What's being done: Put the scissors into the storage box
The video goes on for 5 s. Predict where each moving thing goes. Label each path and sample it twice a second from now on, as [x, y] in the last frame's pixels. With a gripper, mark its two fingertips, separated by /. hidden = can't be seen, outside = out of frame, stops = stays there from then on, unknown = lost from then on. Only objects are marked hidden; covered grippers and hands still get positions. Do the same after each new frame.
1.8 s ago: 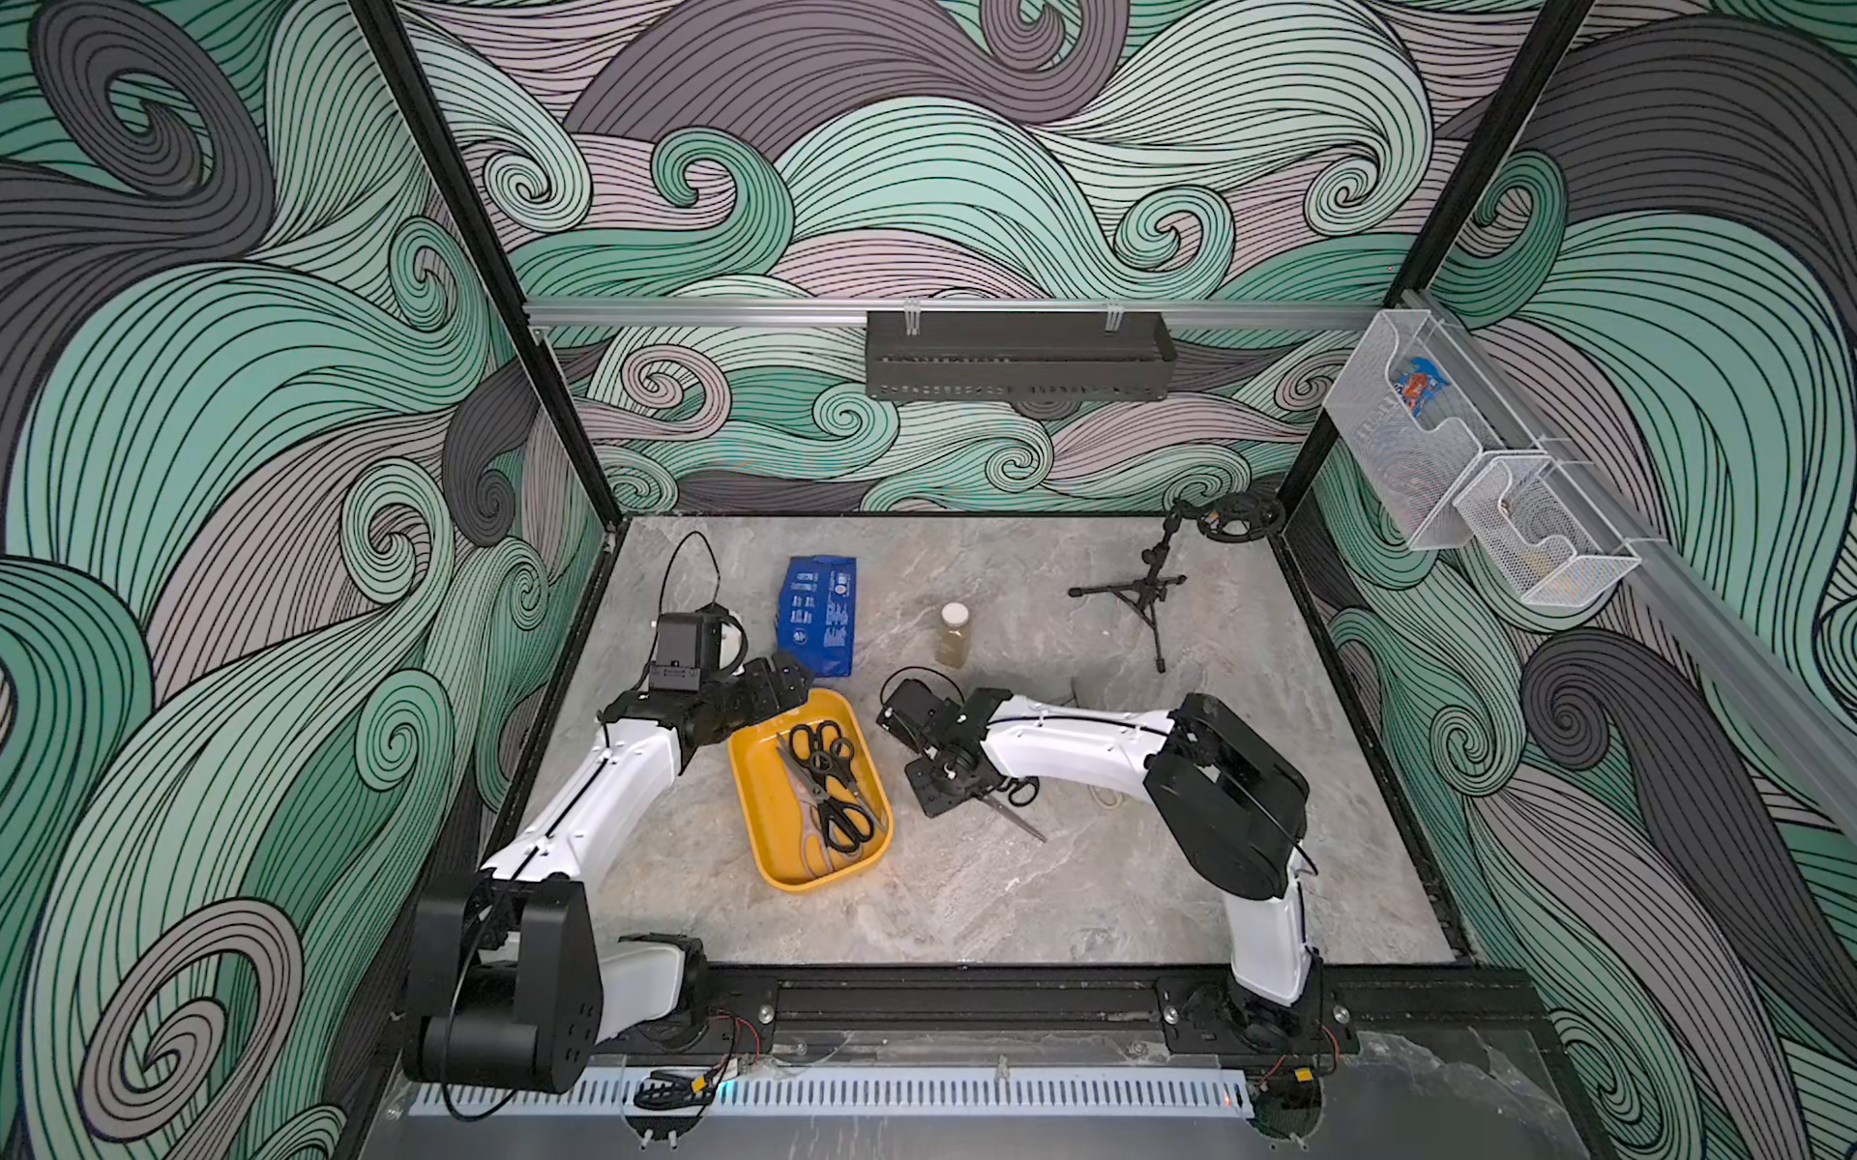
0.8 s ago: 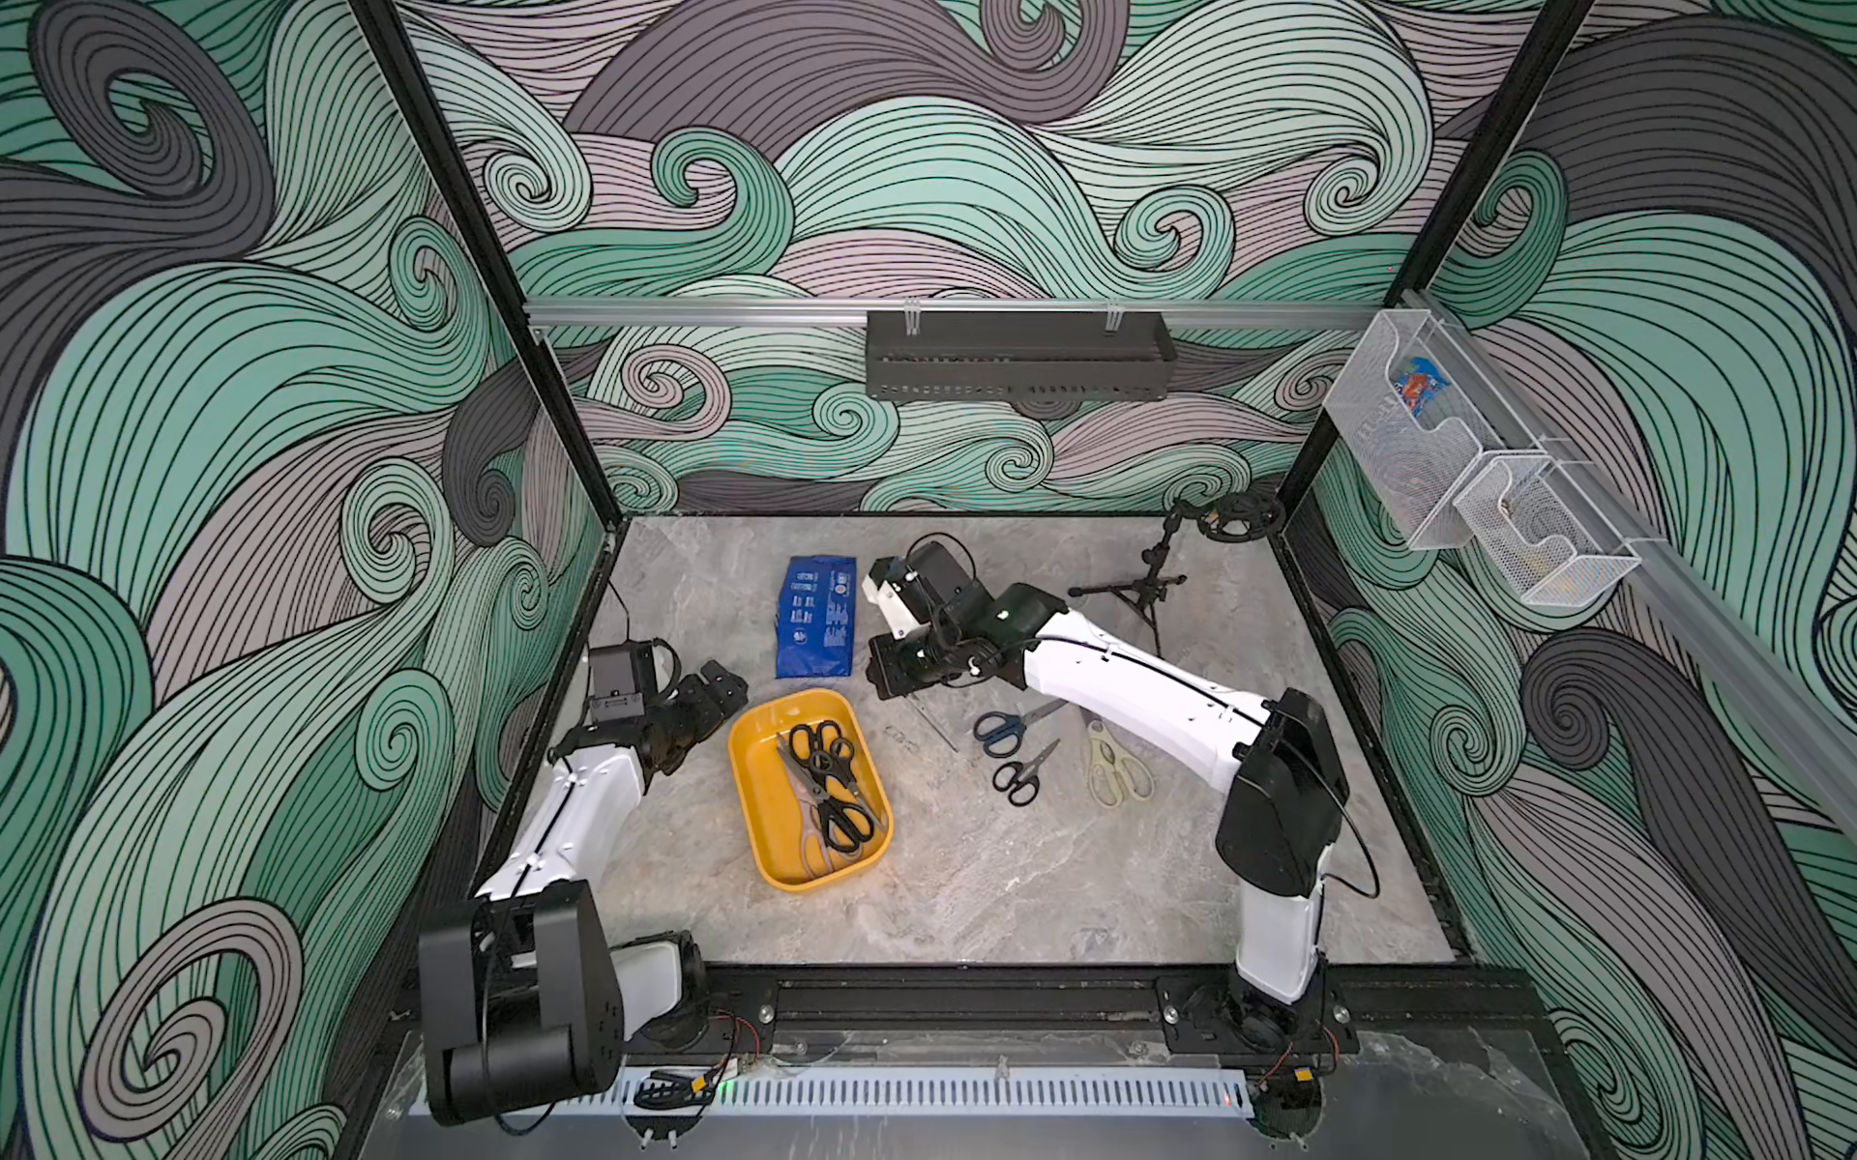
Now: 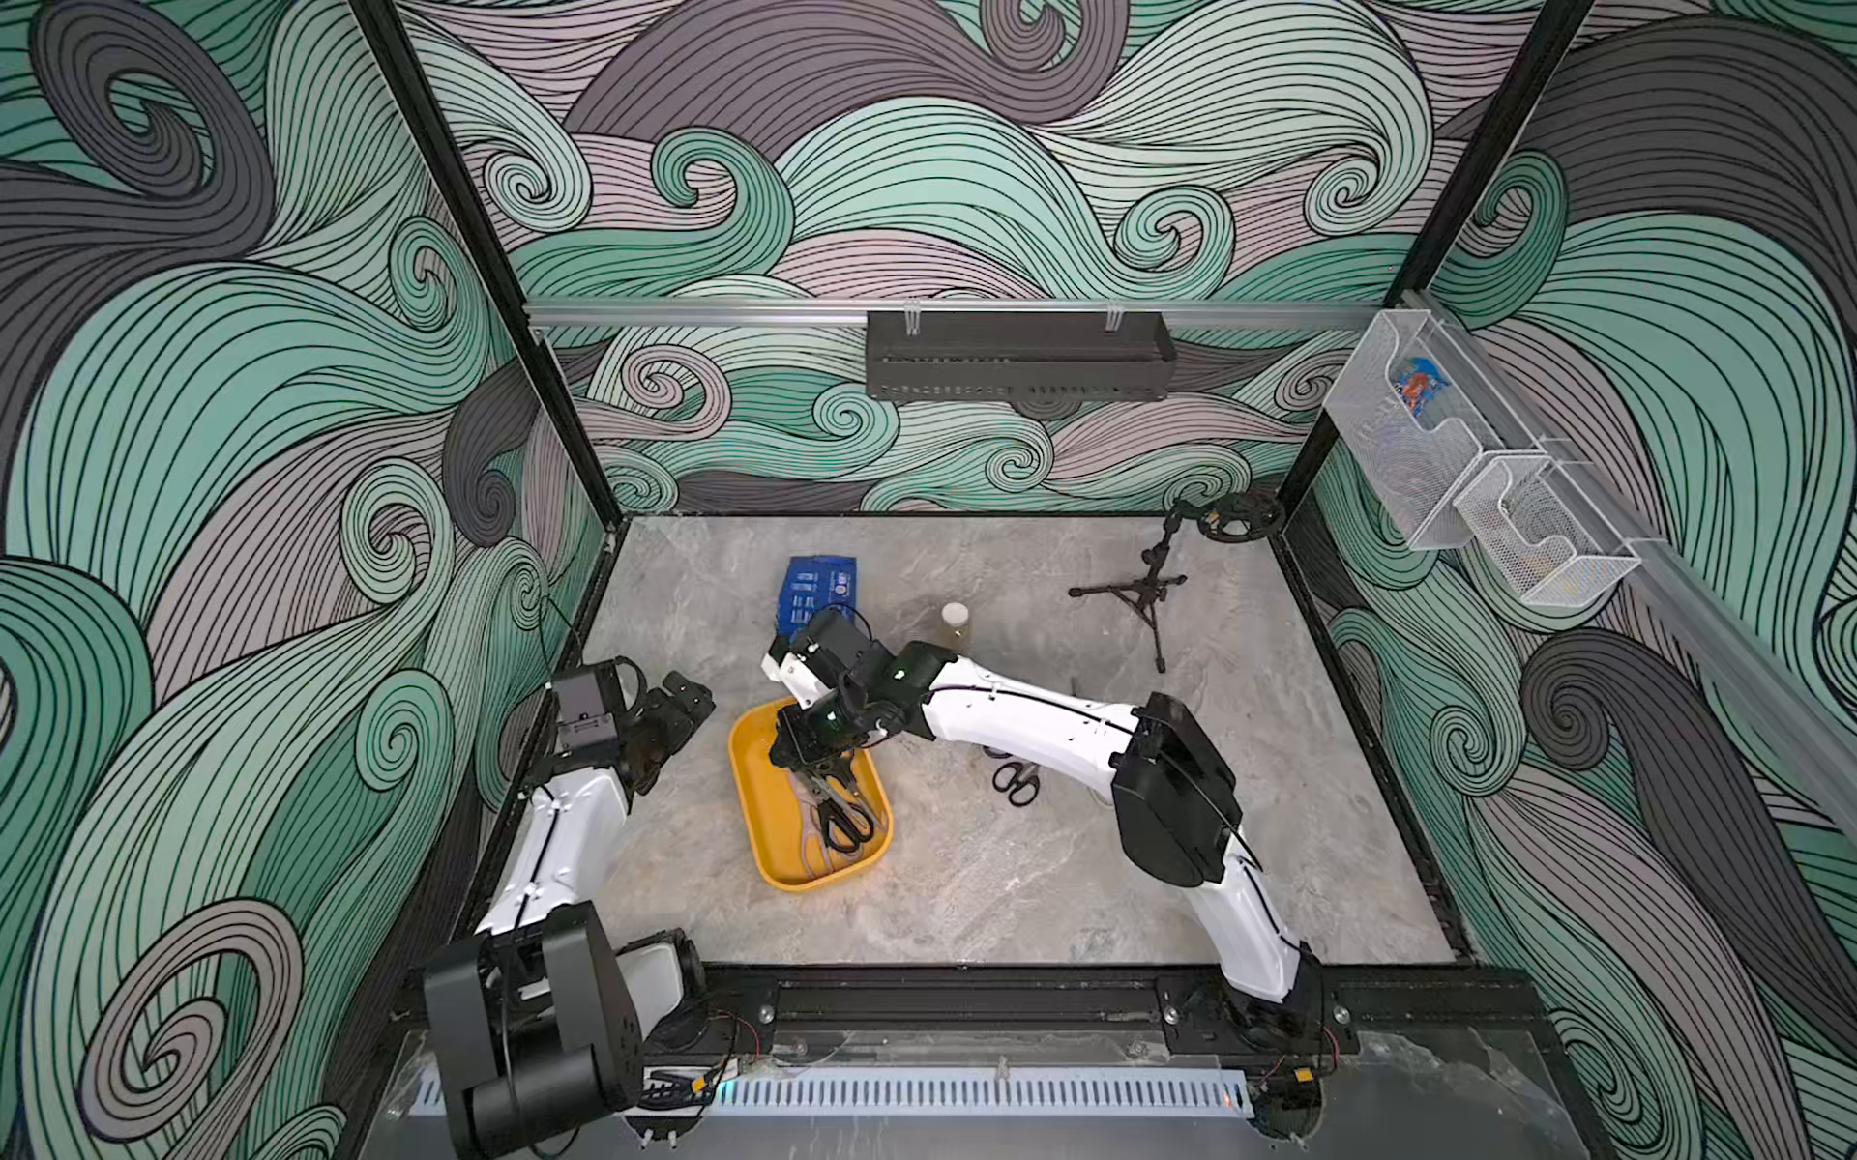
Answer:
left gripper: [682, 676]/[714, 699] [682, 676]/[714, 699] [729, 652]/[755, 679] [777, 628]/[796, 659] [801, 632]/[815, 667] [804, 647]/[818, 681] [801, 647]/[818, 681] [798, 647]/[815, 681] [795, 647]/[812, 681] [792, 647]/[809, 681] [765, 641]/[788, 672]
right gripper: [789, 766]/[821, 760] [792, 780]/[830, 771] [875, 758]/[913, 749] [958, 735]/[996, 727] [981, 737]/[1016, 725] [972, 748]/[1010, 737] [972, 751]/[1010, 739] [977, 738]/[1015, 727] [982, 724]/[1019, 714] [986, 710]/[1024, 702] [1001, 725]/[1039, 718]

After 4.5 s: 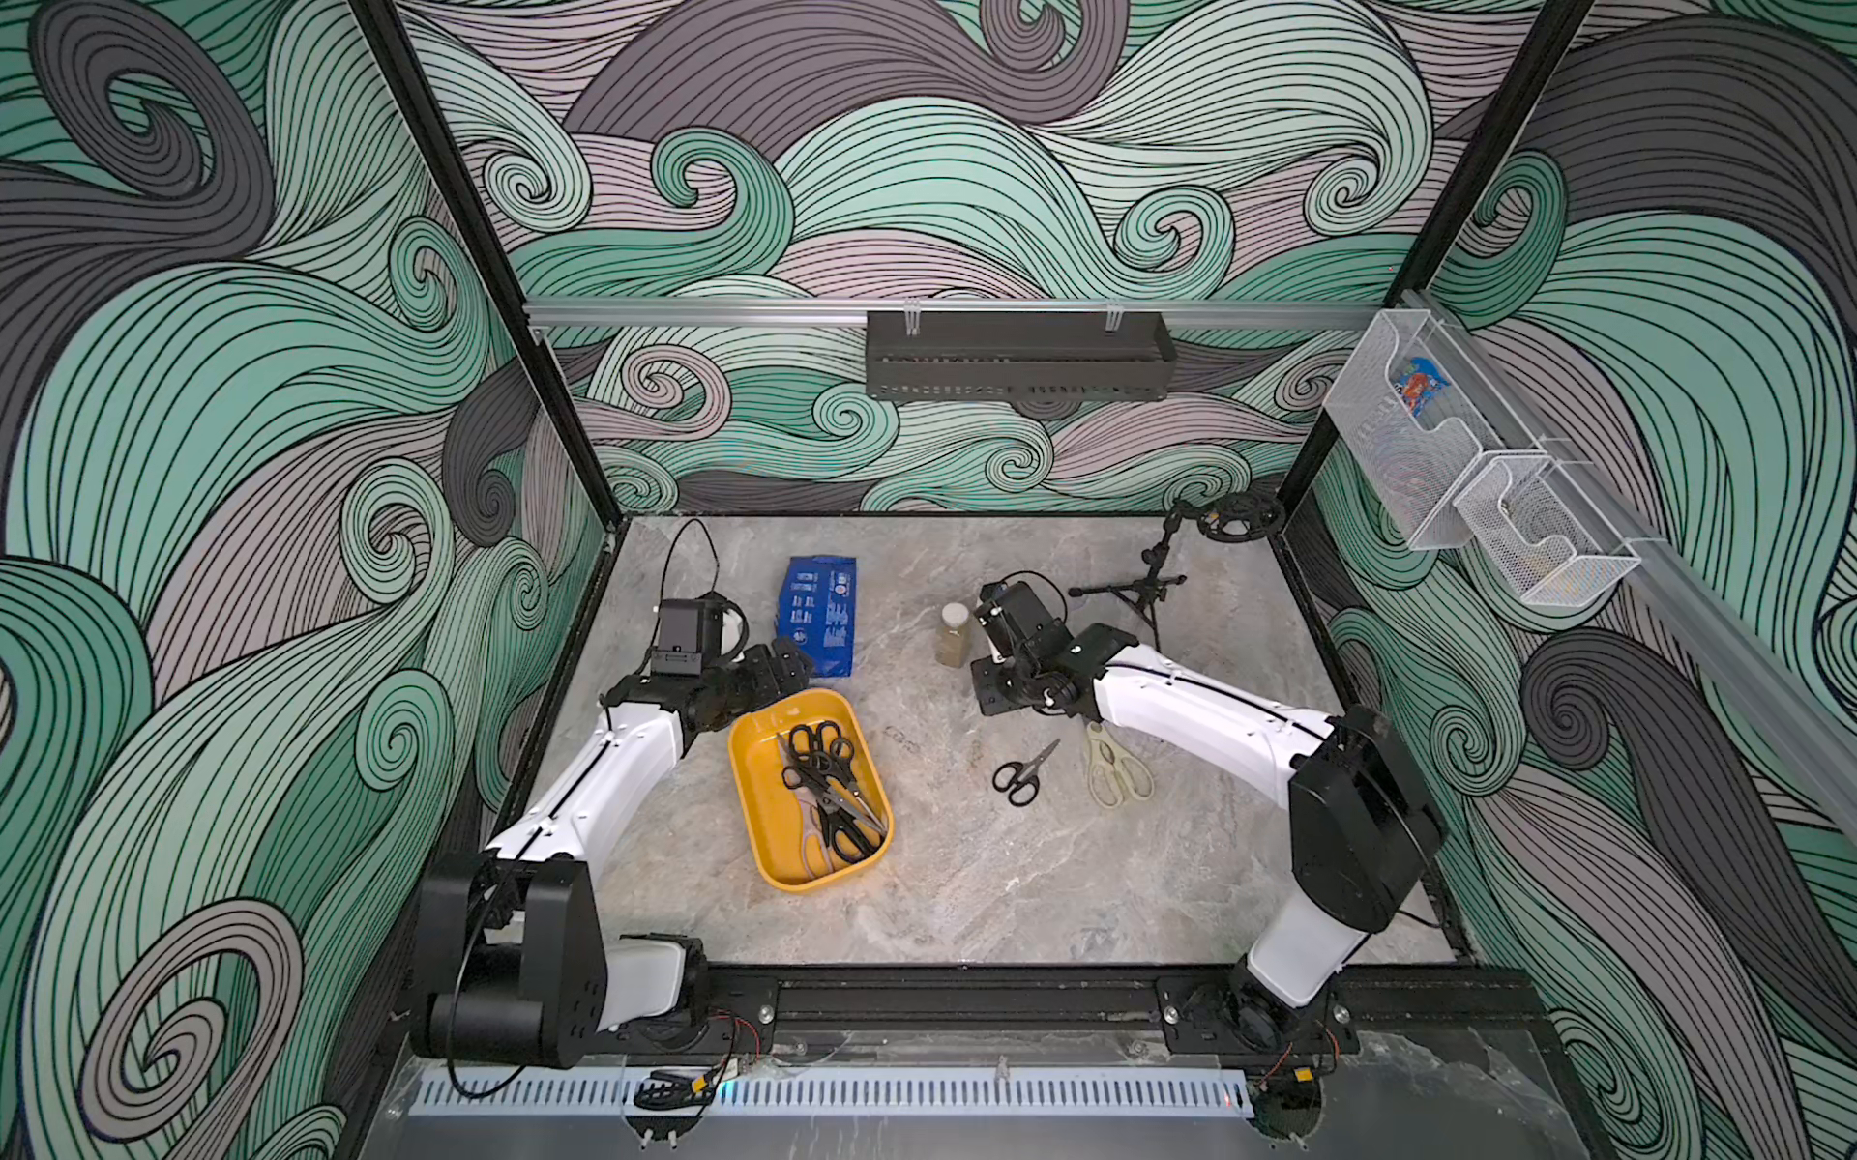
blue-handled scissors: hidden hidden [1024, 731] [1024, 731] [1024, 731] [1024, 730] [1026, 720] [1013, 693] [919, 725] [856, 781] [819, 815]
left gripper: [792, 647]/[809, 681] [765, 641]/[788, 672] [754, 644]/[779, 673] [771, 651]/[793, 681] [783, 650]/[804, 681] [783, 650]/[804, 681] [775, 647]/[797, 677] [734, 642]/[764, 668] [709, 671]/[741, 693] stops
right gripper: [986, 710]/[1024, 702] [1001, 725]/[1039, 718] [1014, 738]/[1051, 731] [1021, 745]/[1055, 737] [1021, 744]/[1050, 735] [1021, 741]/[1046, 732] [1024, 733]/[1046, 724] [1017, 712]/[1036, 702] [940, 748]/[955, 738] [864, 792]/[884, 790] [847, 810]/[871, 812]

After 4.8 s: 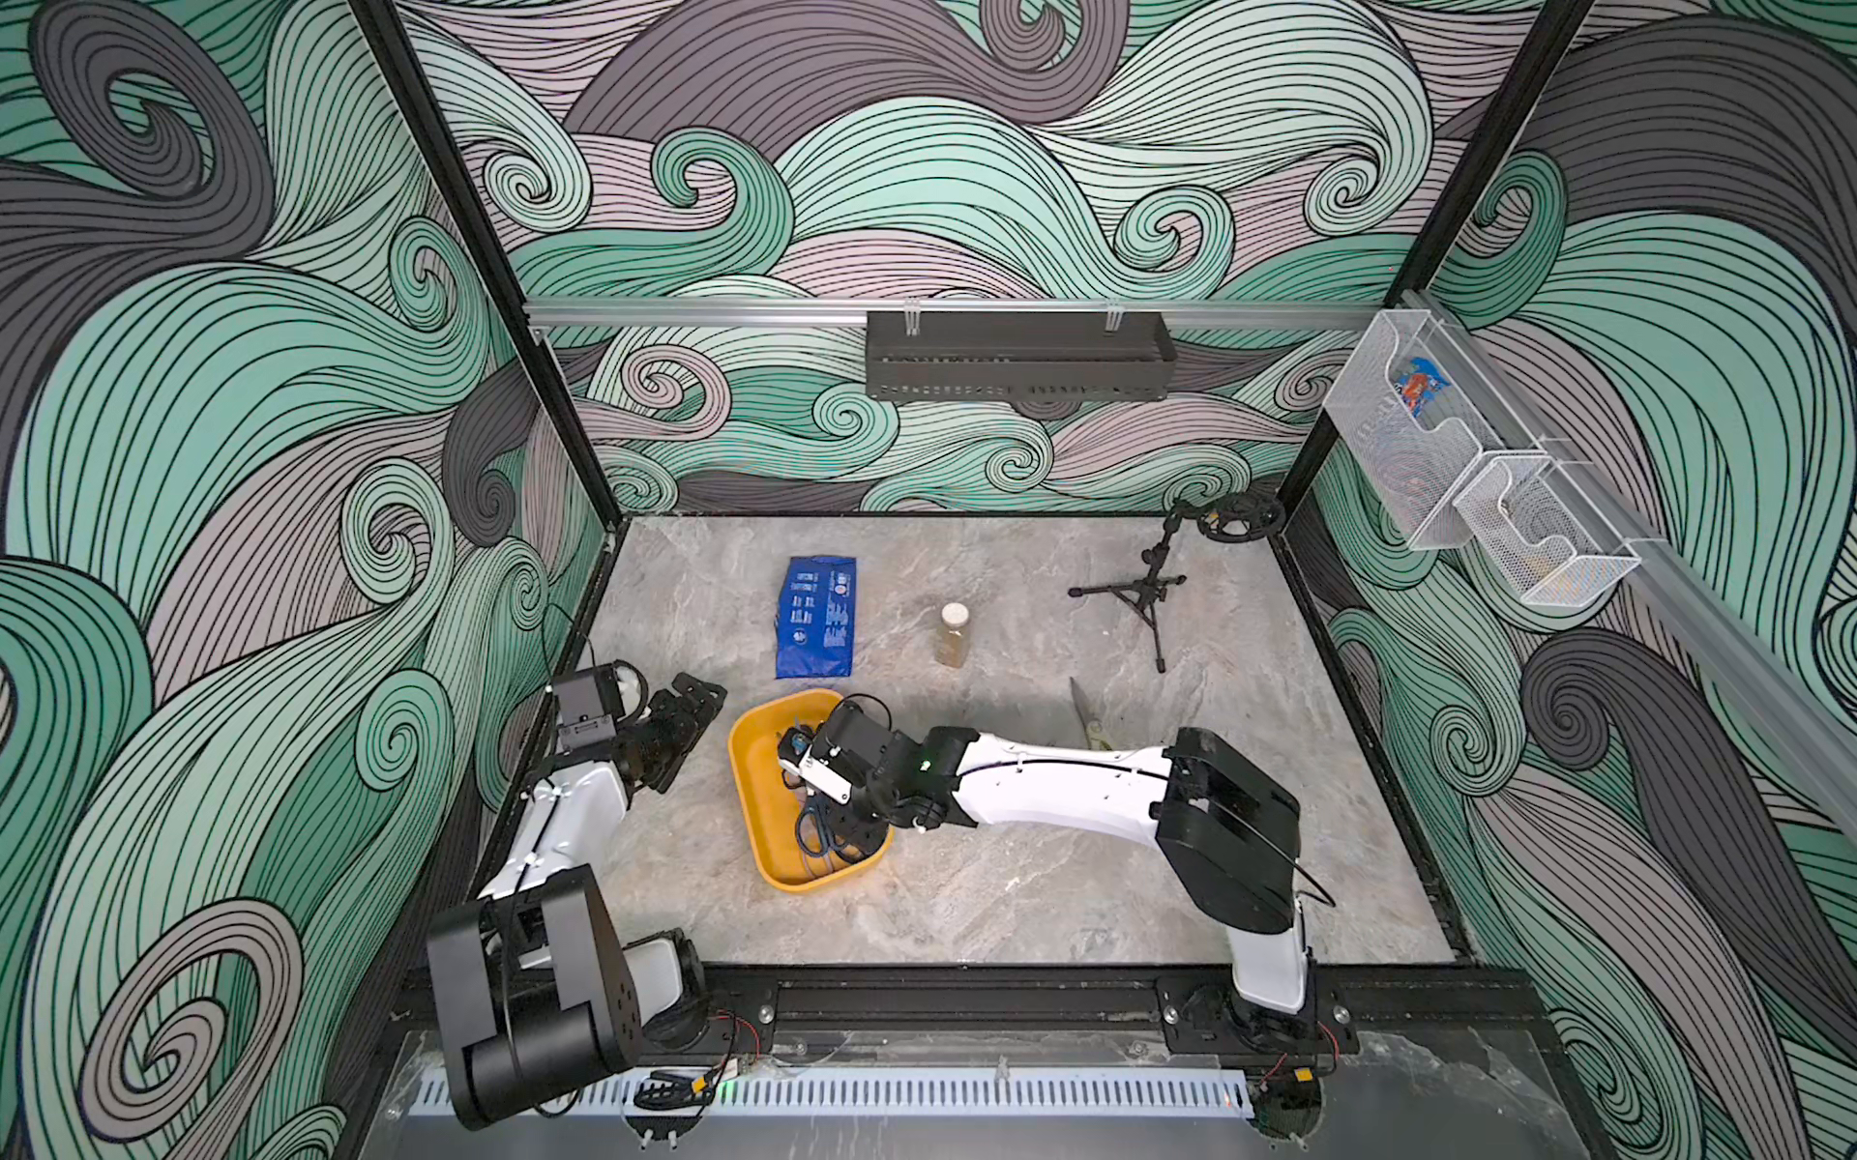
left gripper: [691, 676]/[725, 693] [723, 665]/[752, 688] [756, 654]/[780, 683] [789, 644]/[807, 679] [824, 655]/[839, 690] [821, 661]/[836, 696] [821, 664]/[833, 699] [821, 664]/[833, 699] [818, 667]/[830, 702] stops
right gripper: [818, 818]/[841, 821] [890, 798]/[916, 799] [961, 779]/[990, 778] [1033, 760]/[1065, 757] [1045, 792]/[1077, 786] [1045, 797]/[1074, 789] [1036, 792]/[1065, 783] [1030, 789]/[1059, 780] [1025, 789]/[1054, 780] stops

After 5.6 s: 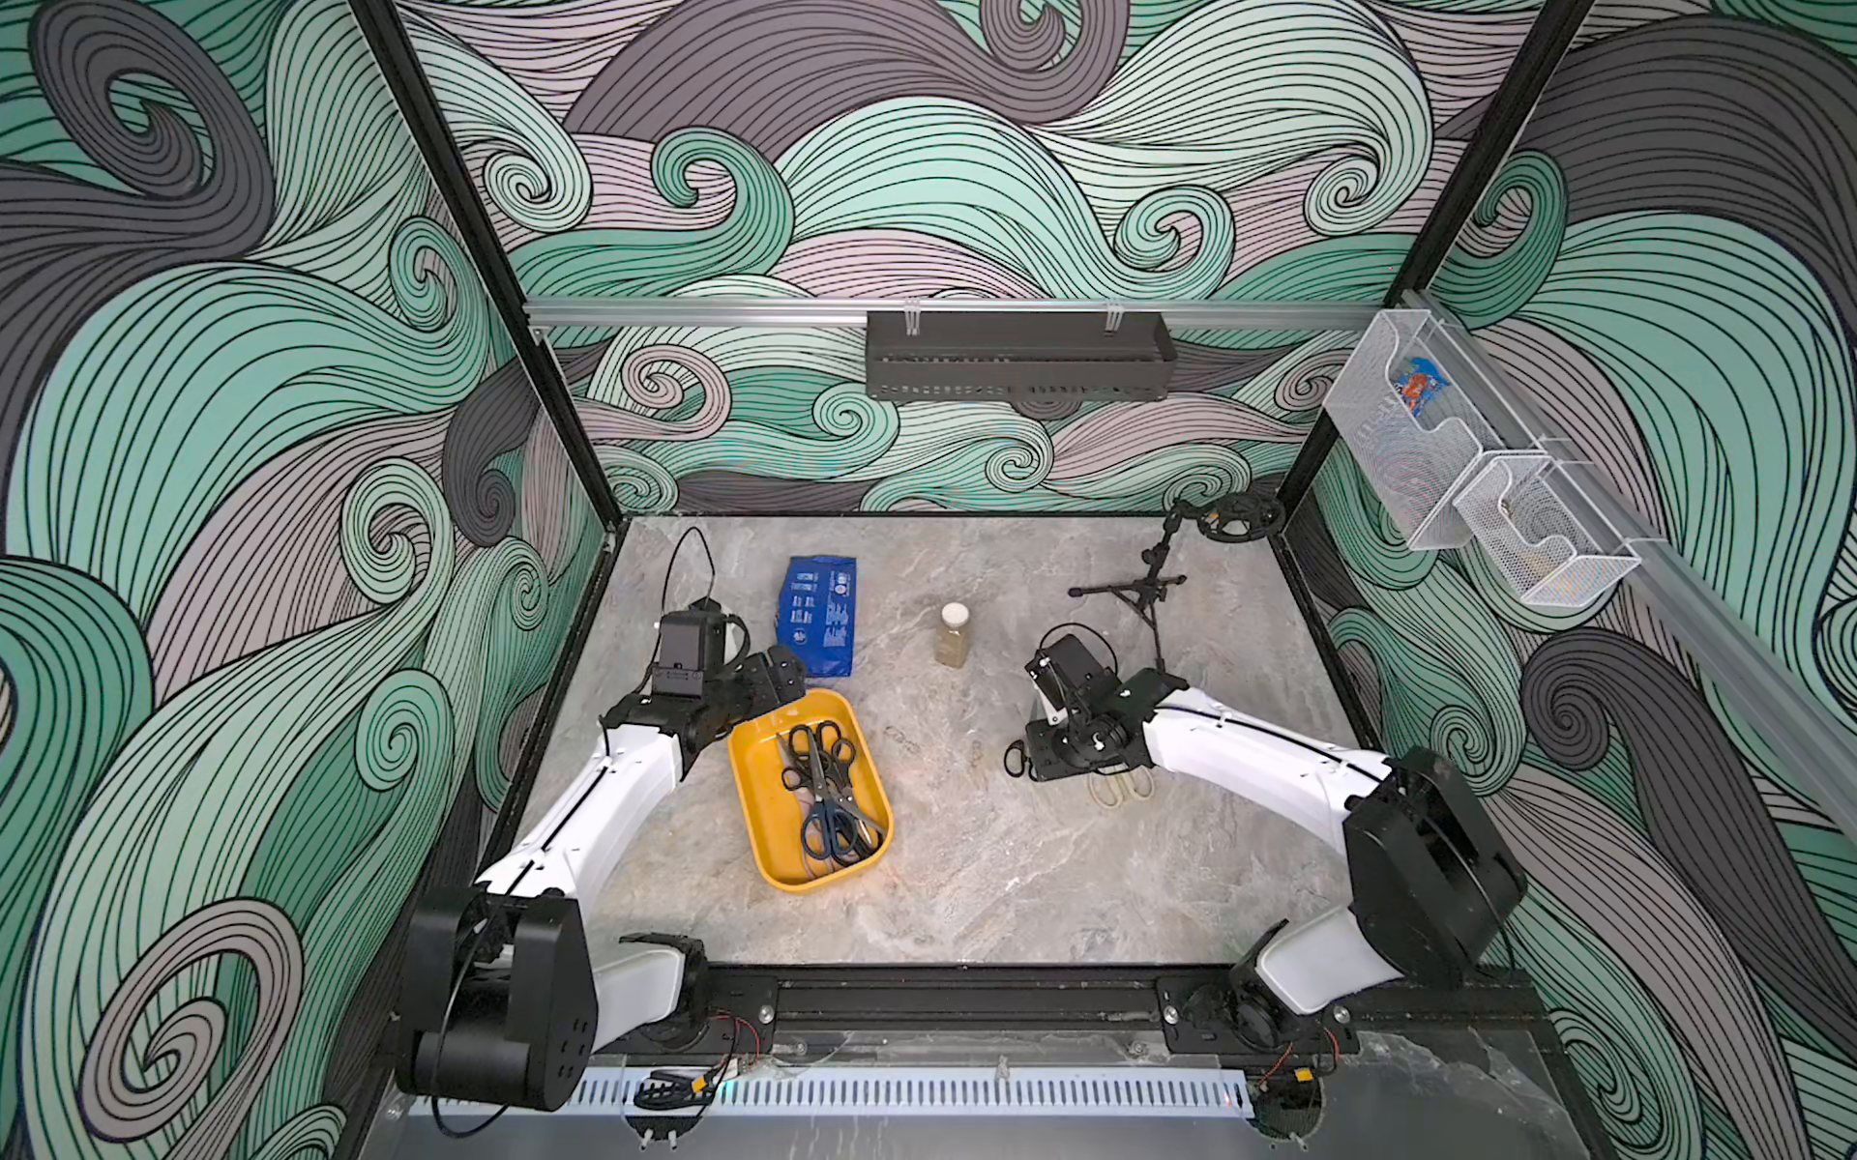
small black scissors: [1036, 754] [1038, 770] [1035, 778] [1032, 776] [1030, 774] [1033, 767] [1017, 741] [923, 738] [832, 808] stops
left gripper: [789, 652]/[807, 687] [785, 650]/[802, 687] [780, 650]/[799, 687] [772, 650]/[793, 687] [764, 650]/[786, 687] [758, 649]/[781, 686] [739, 650]/[764, 682] [696, 663]/[728, 686] [676, 676]/[711, 696] [677, 675]/[712, 695] [727, 648]/[754, 676]
right gripper: [1036, 771]/[1059, 766] [1038, 787]/[1063, 780] [1035, 796]/[1061, 787] [1032, 793]/[1056, 785] [1030, 790]/[1052, 781] [1034, 781]/[1053, 773] [1025, 763]/[1042, 756] [945, 763]/[960, 755] [845, 822]/[864, 817] [831, 823]/[860, 824] [906, 760]/[936, 768]

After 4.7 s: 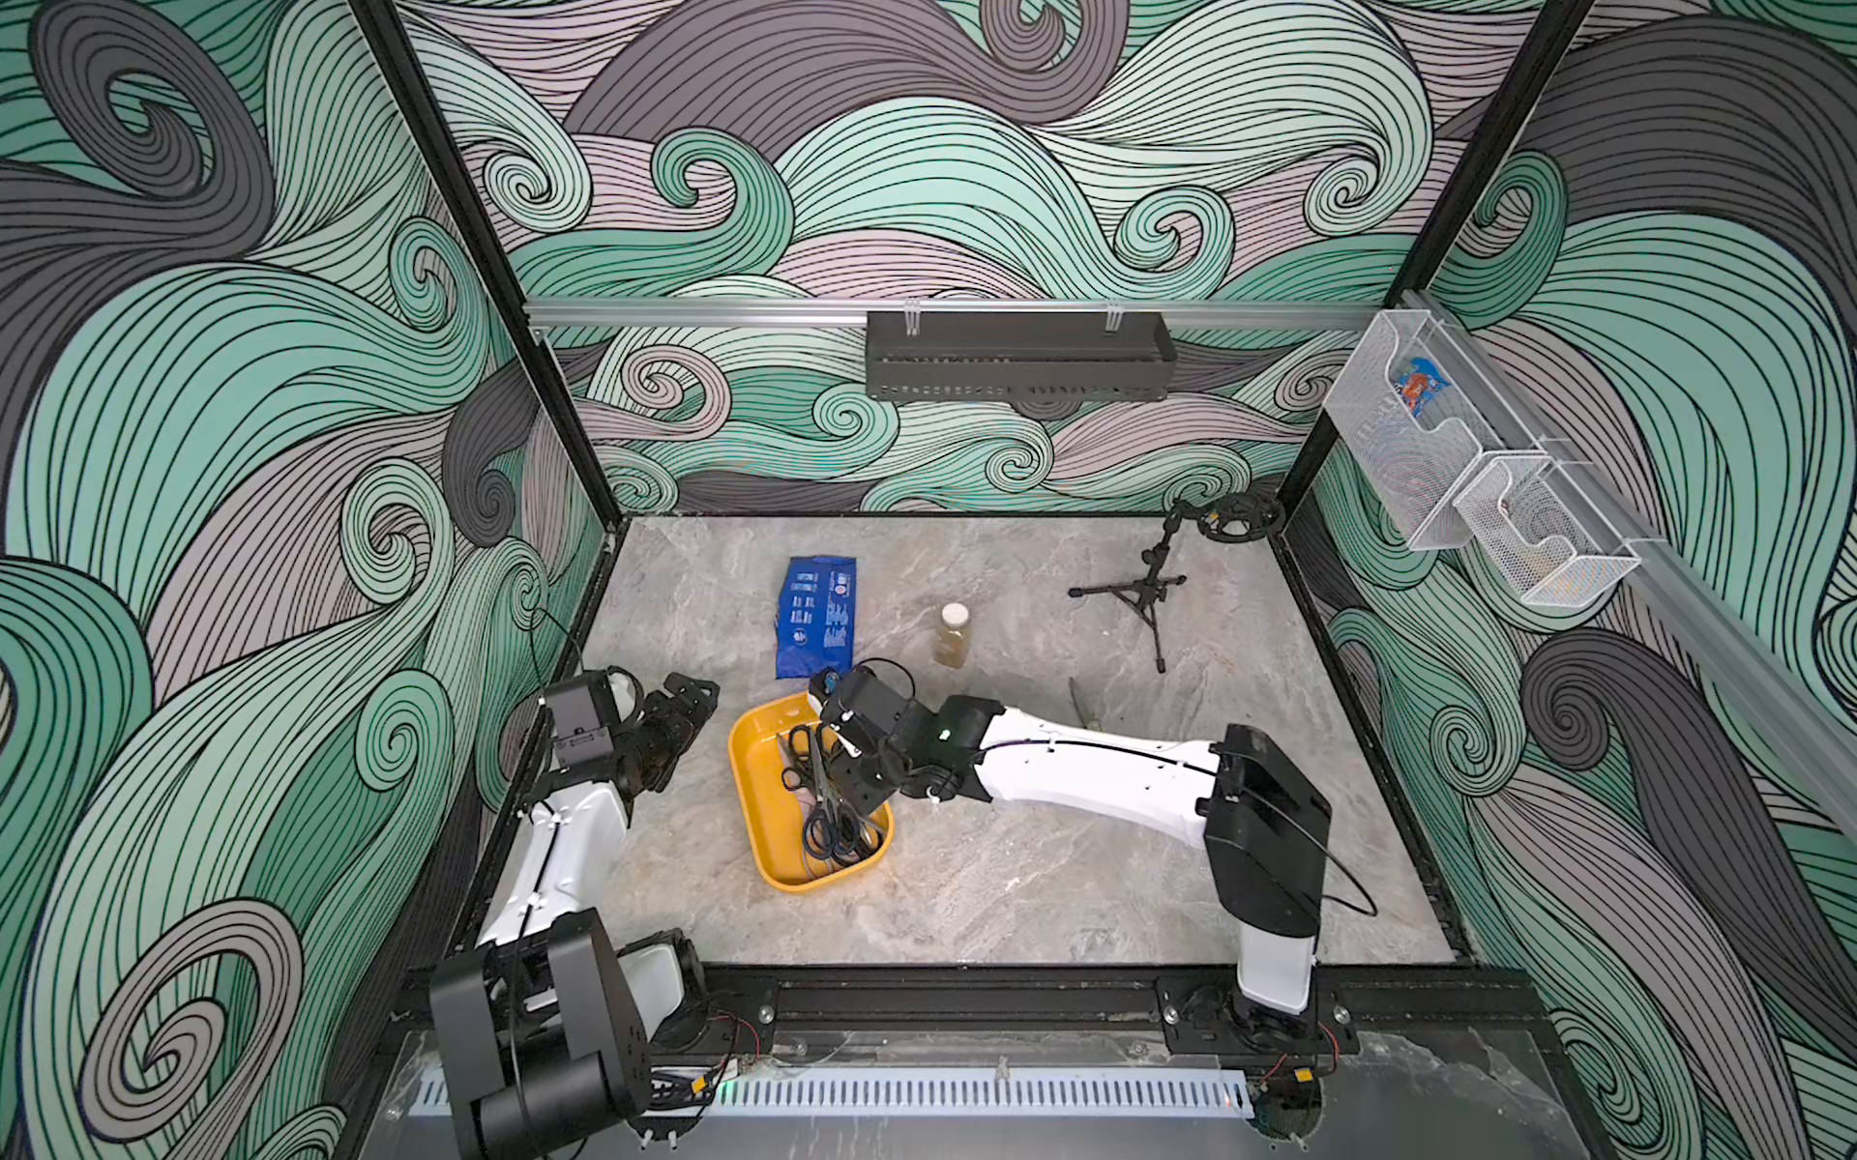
cream-handled scissors: [1105, 751] [1105, 751] [1105, 751] [1105, 751] [1105, 751] [1101, 747] [1049, 671] [912, 689] [831, 756] [822, 794] [829, 803]
left gripper: [682, 673]/[717, 690] [766, 626]/[786, 664] [815, 650]/[830, 687] [815, 654]/[830, 689] [811, 653]/[826, 690] [805, 652]/[820, 690] [791, 650]/[808, 686] [732, 659]/[757, 690] [697, 664]/[728, 691] stops
right gripper: [833, 800]/[865, 803] [969, 725]/[998, 737] [1091, 763]/[1129, 757] [1083, 780]/[1121, 775] [1078, 789]/[1111, 783] [1079, 785]/[1106, 779] [1045, 728]/[1067, 722] [926, 749]/[946, 745] [851, 804]/[872, 803] [839, 828]/[862, 831] [863, 810]/[891, 819]

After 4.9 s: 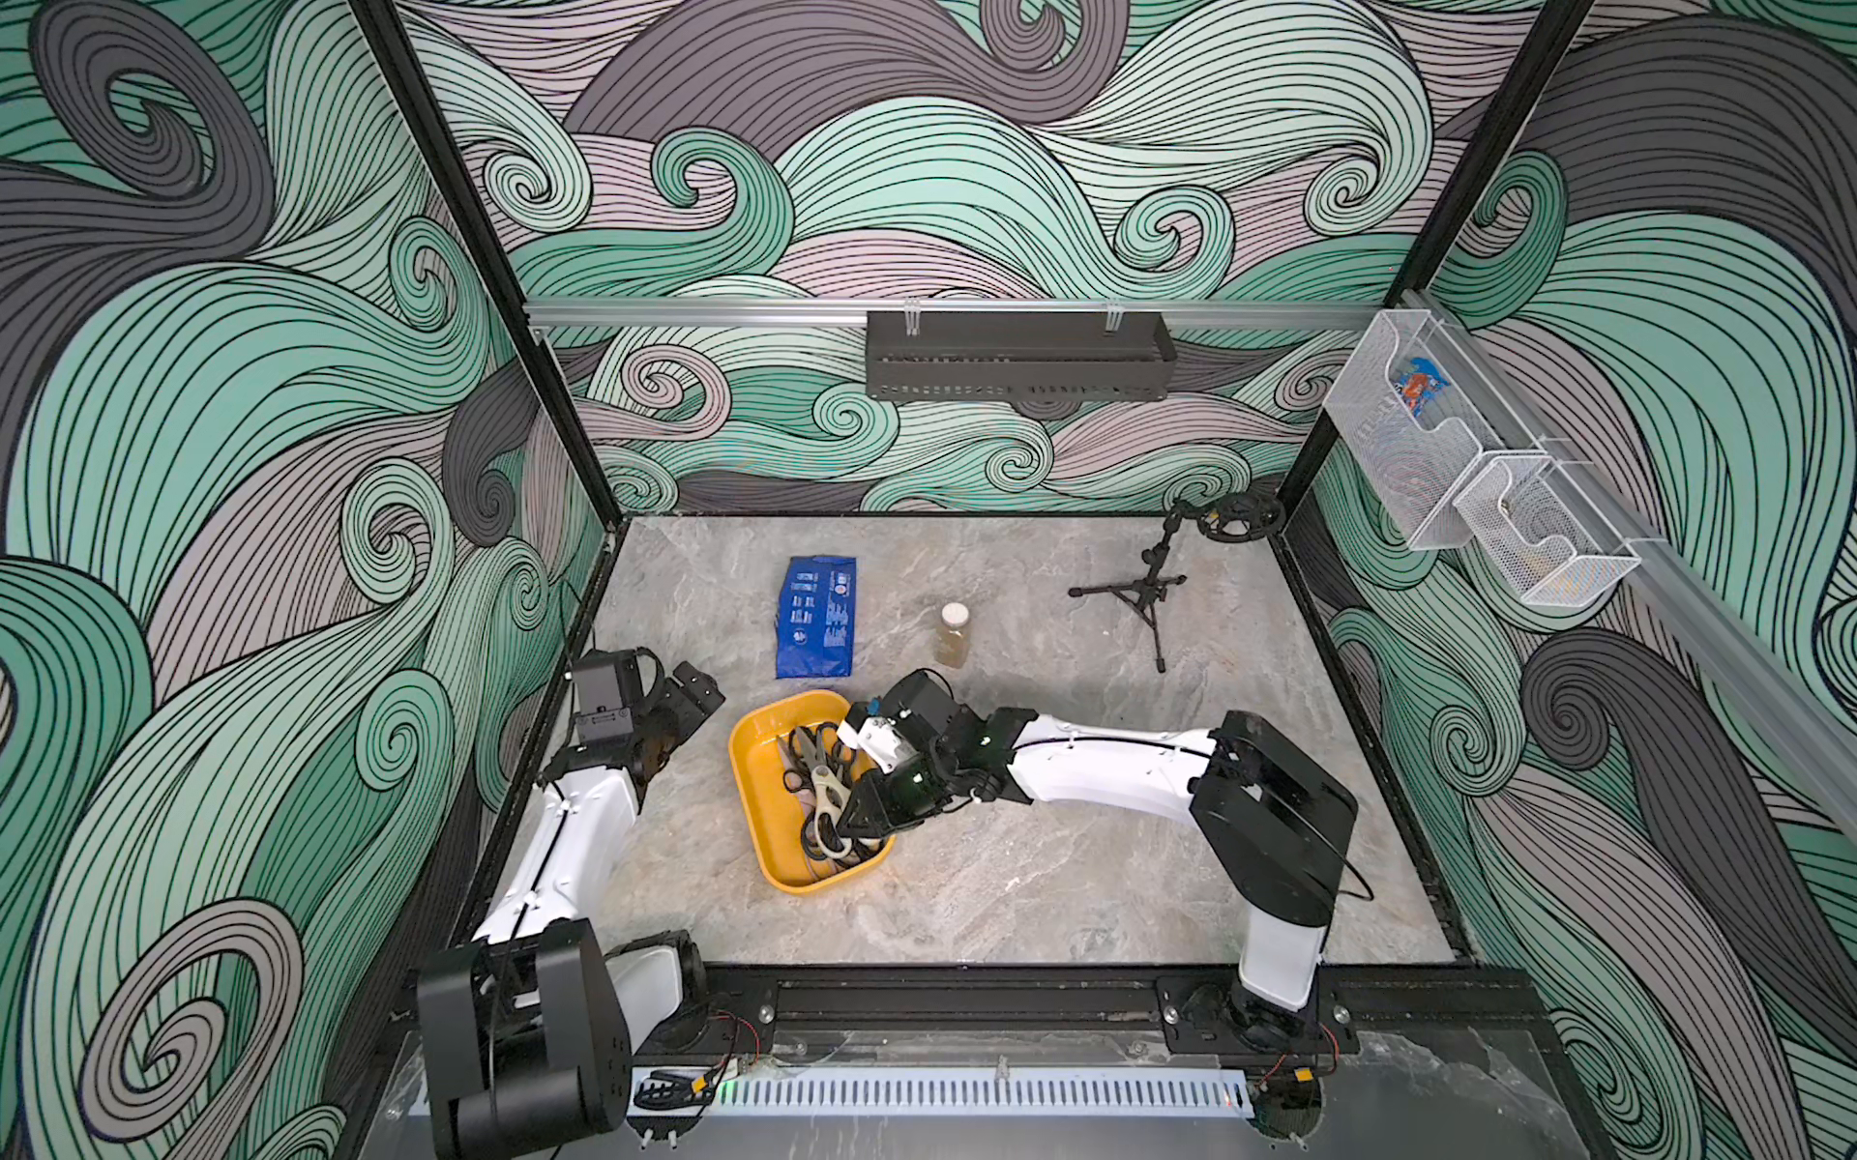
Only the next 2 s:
left gripper: [691, 664]/[723, 693] [688, 650]/[718, 683] [725, 649]/[745, 695] [760, 664]/[772, 715] [764, 655]/[775, 710]
right gripper: [839, 826]/[868, 832] [1020, 698]/[1042, 733] [1151, 657]/[1155, 709] [1171, 643]/[1173, 696] [1169, 659]/[1170, 716]

